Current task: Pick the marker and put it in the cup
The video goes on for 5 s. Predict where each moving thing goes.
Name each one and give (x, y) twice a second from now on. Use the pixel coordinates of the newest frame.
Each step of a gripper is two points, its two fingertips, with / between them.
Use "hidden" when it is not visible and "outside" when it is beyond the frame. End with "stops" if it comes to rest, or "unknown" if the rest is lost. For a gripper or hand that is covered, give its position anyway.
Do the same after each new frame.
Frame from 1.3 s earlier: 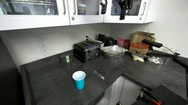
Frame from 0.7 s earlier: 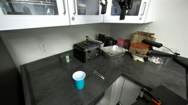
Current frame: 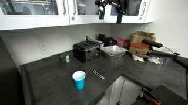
gripper: (117, 23)/(102, 19) (106, 43)/(95, 45) (107, 59)/(97, 62) (106, 64)/(98, 68) (104, 65)/(96, 69) (105, 70)/(97, 74) (104, 74)/(97, 78) (102, 75)/(98, 77) (102, 75)/(101, 76) (104, 78)/(102, 79) (101, 74)/(99, 74)

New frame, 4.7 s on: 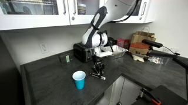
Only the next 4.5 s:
black and white marker: (98, 76) (96, 71) (92, 69) (86, 70) (82, 72) (80, 73) (78, 75) (78, 78) (85, 83) (93, 88)
blue plastic cup: (79, 80) (79, 80) (79, 80) (79, 80) (79, 80) (79, 80) (79, 80) (79, 79) (82, 83) (85, 87)
gripper: (102, 77)/(100, 78) (100, 72)/(97, 72) (96, 70)/(93, 69) (90, 71)/(87, 70) (84, 72)/(81, 71) (83, 74)/(81, 73) (79, 74)/(76, 73) (79, 75)/(76, 74) (83, 74)/(74, 69) (83, 68)/(73, 64)

